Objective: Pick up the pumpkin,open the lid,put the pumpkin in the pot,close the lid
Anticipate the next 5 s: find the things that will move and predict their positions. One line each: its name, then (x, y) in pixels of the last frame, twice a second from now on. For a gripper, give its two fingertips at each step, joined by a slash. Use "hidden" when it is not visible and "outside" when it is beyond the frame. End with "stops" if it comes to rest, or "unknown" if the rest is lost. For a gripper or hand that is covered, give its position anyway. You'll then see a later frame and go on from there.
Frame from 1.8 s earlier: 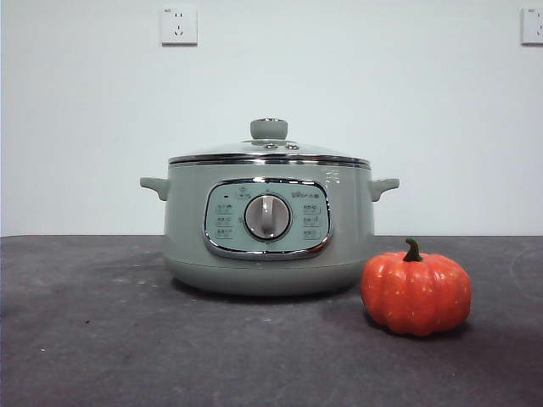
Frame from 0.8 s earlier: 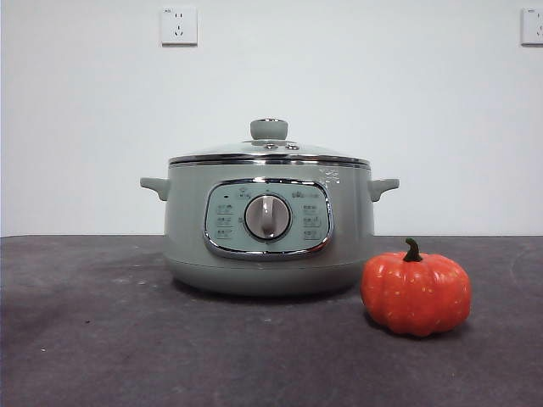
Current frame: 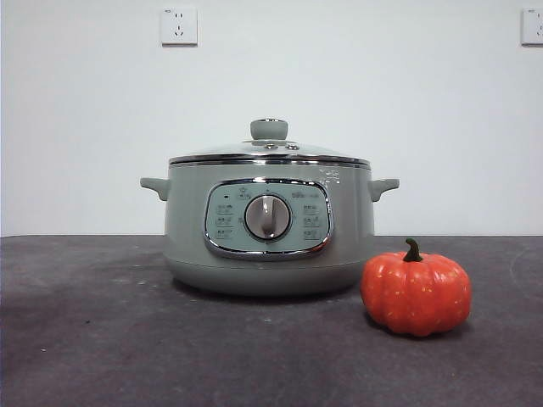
orange pumpkin: (416, 292) (416, 292) (416, 292) (418, 293) (423, 210) (469, 36) hidden hidden hidden hidden hidden
glass pot lid with knob: (269, 148) (269, 148) (269, 148) (269, 148) (269, 148) (269, 148) (269, 148) (269, 148) (269, 148) (270, 145) (244, 99)
left gripper: outside outside outside outside outside outside (231, 87)/(279, 65) (243, 110)/(287, 95) (257, 134)/(293, 126) (258, 131)/(286, 125) (257, 125)/(286, 119)
right gripper: outside outside (393, 190)/(463, 210) (378, 277)/(449, 269) (388, 213)/(462, 201) outside outside outside outside outside outside

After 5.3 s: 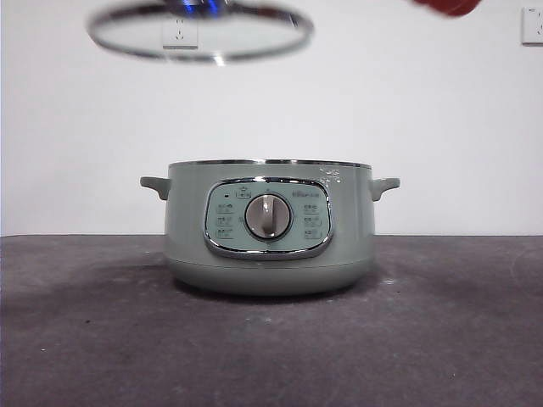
orange pumpkin: (446, 0) (307, 90) hidden hidden hidden hidden hidden hidden hidden hidden hidden
glass pot lid with knob: (200, 29) hidden hidden hidden hidden (216, 50) (255, 116) (265, 141) (269, 147) stops
left gripper: outside outside outside outside outside (204, 24)/(235, 21) (241, 91)/(272, 86) (252, 123)/(282, 116) (257, 132)/(286, 126) outside outside
right gripper: outside (278, 84)/(338, 101) (242, 195)/(300, 204) (233, 204)/(305, 211) (310, 15)/(379, 33) outside outside outside outside outside outside

